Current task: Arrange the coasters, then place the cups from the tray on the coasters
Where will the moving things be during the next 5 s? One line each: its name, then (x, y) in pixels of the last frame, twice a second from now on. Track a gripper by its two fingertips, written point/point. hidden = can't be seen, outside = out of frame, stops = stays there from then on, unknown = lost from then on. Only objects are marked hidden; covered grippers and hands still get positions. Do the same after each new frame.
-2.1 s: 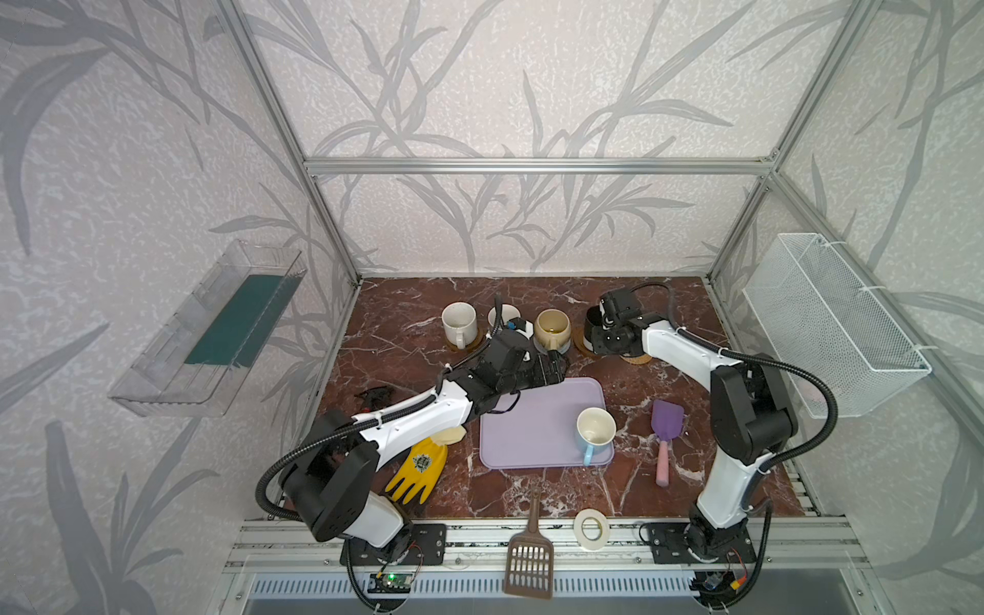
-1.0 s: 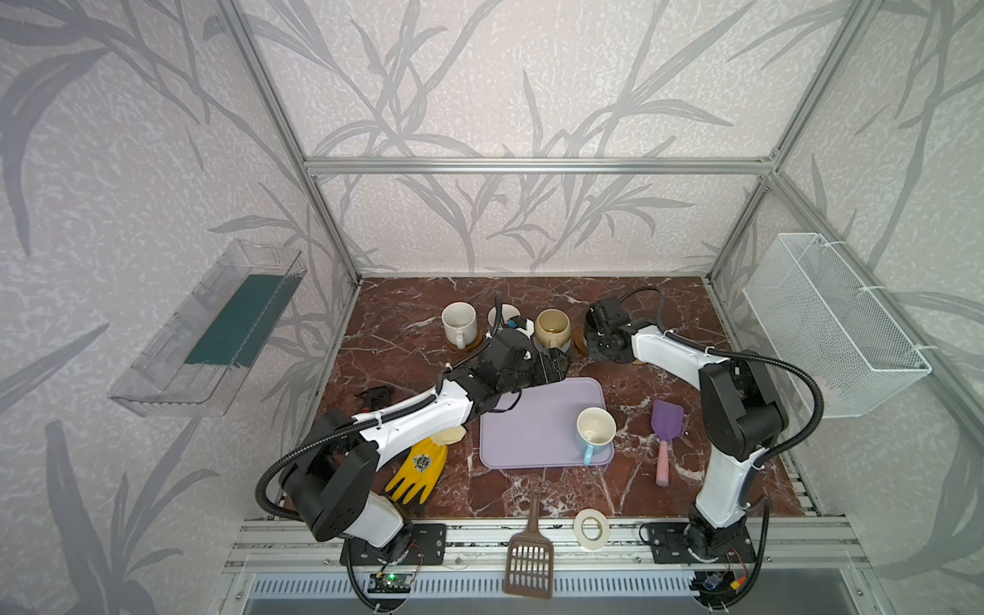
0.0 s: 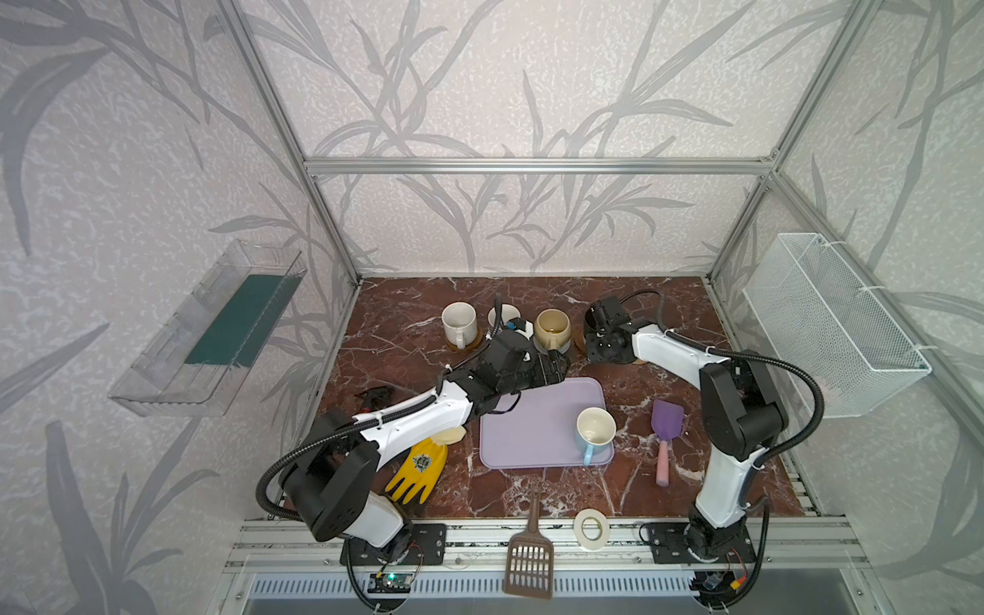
robot's left gripper: (538, 369)/(569, 362) (535, 370)/(567, 363) (530, 372)/(562, 366) (518, 379)/(551, 372) (507, 386)/(540, 382) (507, 399)/(540, 393) (510, 407)/(544, 400) (512, 411)/(545, 404) (516, 414)/(549, 408) (525, 415)/(559, 410) (528, 416)/(563, 411)
robot's right gripper: (592, 352)/(604, 352) (592, 347)/(605, 348) (591, 342)/(629, 342) (616, 368)/(652, 370) (601, 419)/(638, 414) (577, 459)/(614, 446) (571, 459)/(608, 449) (577, 454)/(605, 447) (585, 453)/(603, 448) (594, 451)/(599, 450) (594, 451)/(600, 450)

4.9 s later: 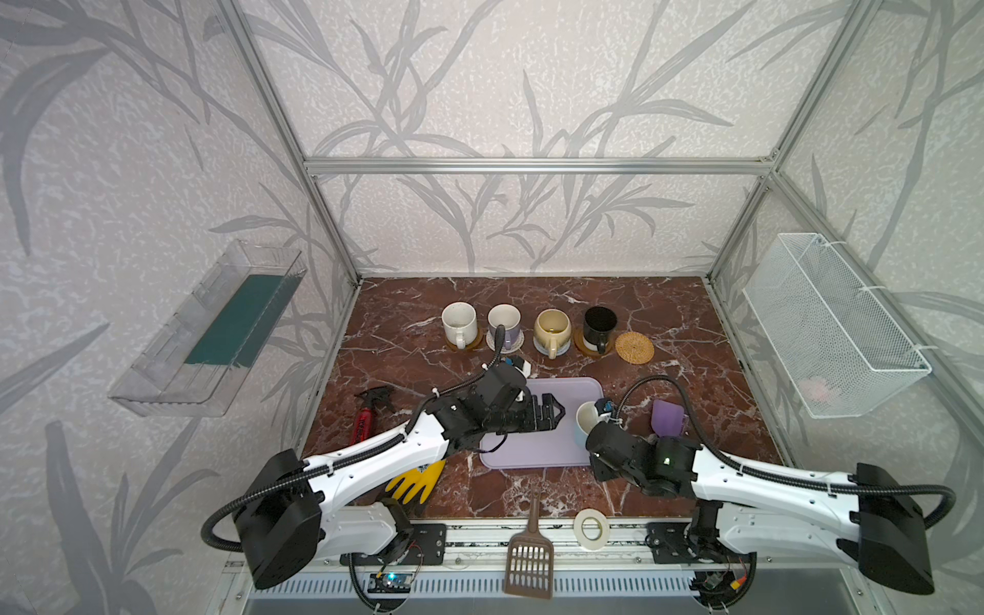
light blue mug: (593, 426) (592, 426) (592, 422) (593, 410) (603, 389) (627, 351) (649, 330) (650, 323) (646, 323) (643, 329) (643, 331)
robot's left gripper: (528, 416)/(564, 411) (528, 415)/(563, 411) (527, 412)/(562, 407) (520, 403)/(555, 398) (526, 393)/(561, 388) (541, 374)/(575, 369) (558, 351)/(592, 347) (575, 339)/(607, 334) stops
robot's right gripper: (594, 451)/(600, 450) (594, 452)/(600, 451) (593, 450)/(599, 448) (591, 443)/(597, 441) (605, 415)/(610, 413) (629, 372)/(635, 372) (650, 349)/(656, 349) (648, 341)/(653, 342) (642, 337)/(647, 338) (641, 343)/(646, 344) (640, 346)/(646, 347)

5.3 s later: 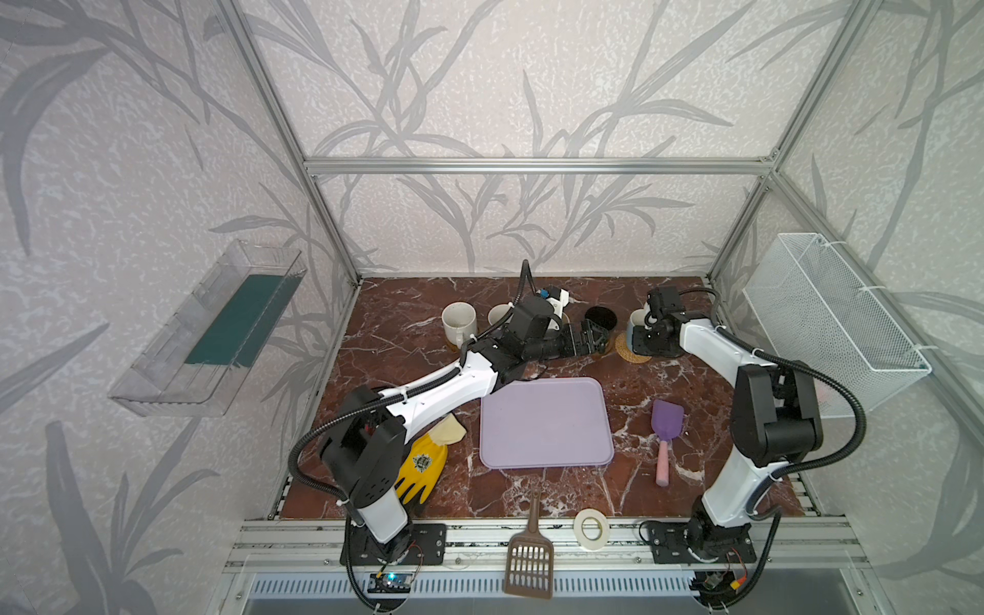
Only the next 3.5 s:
robot's left gripper: (577, 341)/(608, 334) (577, 341)/(608, 335) (570, 345)/(601, 340) (477, 347)/(513, 342) (404, 366)/(445, 361) (373, 369)/(414, 361) (377, 367)/(415, 359) (387, 361)/(424, 355)
robot's right gripper: (640, 347)/(645, 348) (637, 351)/(648, 352) (633, 347)/(665, 350) (653, 353)/(695, 360) (655, 379)/(696, 382) (646, 366)/(684, 366) (639, 362)/(677, 360) (635, 360)/(673, 359)

